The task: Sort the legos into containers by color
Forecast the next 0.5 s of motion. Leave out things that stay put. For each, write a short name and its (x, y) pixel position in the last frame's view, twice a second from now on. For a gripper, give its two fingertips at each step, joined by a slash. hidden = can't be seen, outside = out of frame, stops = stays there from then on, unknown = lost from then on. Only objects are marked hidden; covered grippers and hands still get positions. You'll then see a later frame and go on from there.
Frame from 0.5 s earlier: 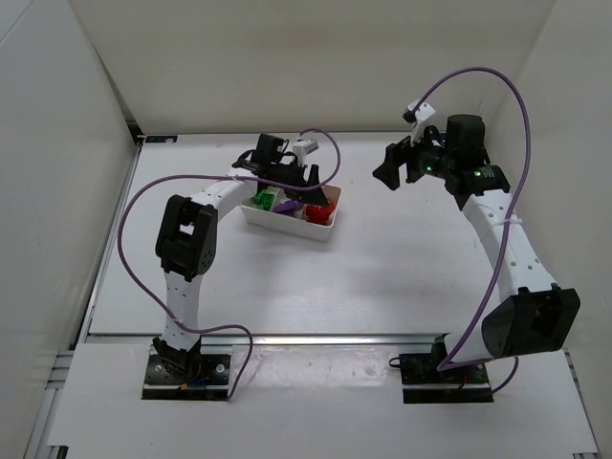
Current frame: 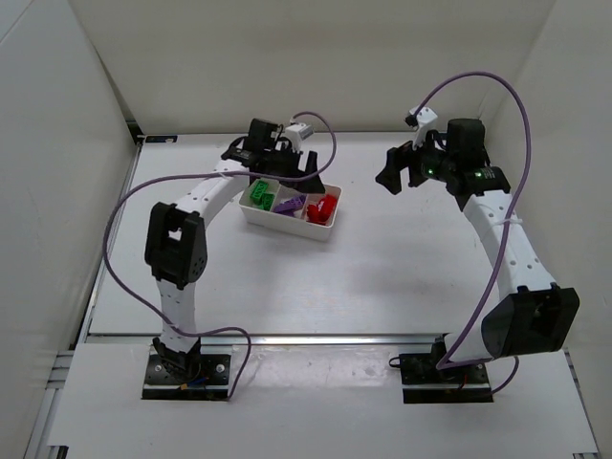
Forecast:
robot's left gripper: (306, 182)/(324, 190) (234, 172)/(261, 179)
robot's right gripper: (377, 177)/(402, 162) (400, 187)/(426, 177)

